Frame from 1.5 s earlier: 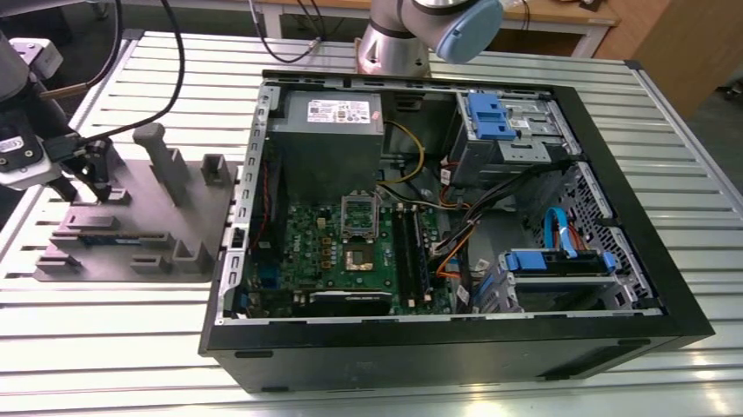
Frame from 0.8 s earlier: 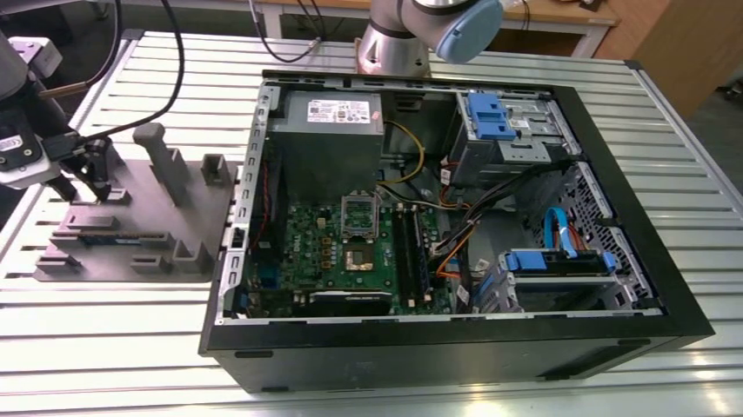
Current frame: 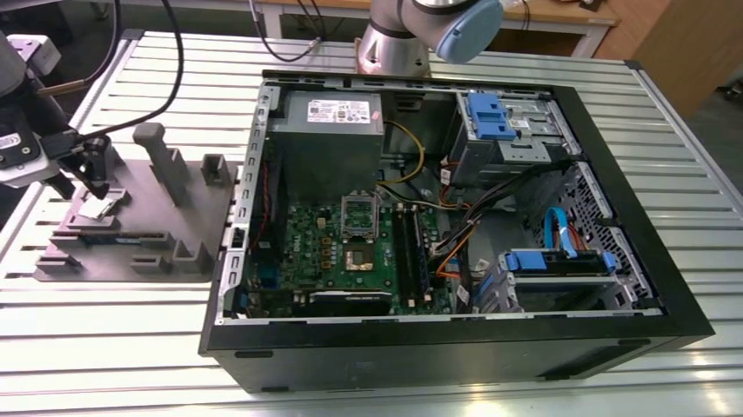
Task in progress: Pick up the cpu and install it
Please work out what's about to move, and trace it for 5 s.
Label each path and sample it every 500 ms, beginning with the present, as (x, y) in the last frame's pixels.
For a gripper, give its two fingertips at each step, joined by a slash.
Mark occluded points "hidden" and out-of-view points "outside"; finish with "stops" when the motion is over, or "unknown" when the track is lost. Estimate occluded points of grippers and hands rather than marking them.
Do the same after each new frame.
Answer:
gripper: (107, 200)/(78, 200) (107, 199)/(78, 200) (107, 200)/(78, 200) (107, 200)/(78, 200) (113, 200)/(72, 201) (117, 203)/(70, 203) (120, 207)/(74, 206) (122, 211)/(77, 209) stops

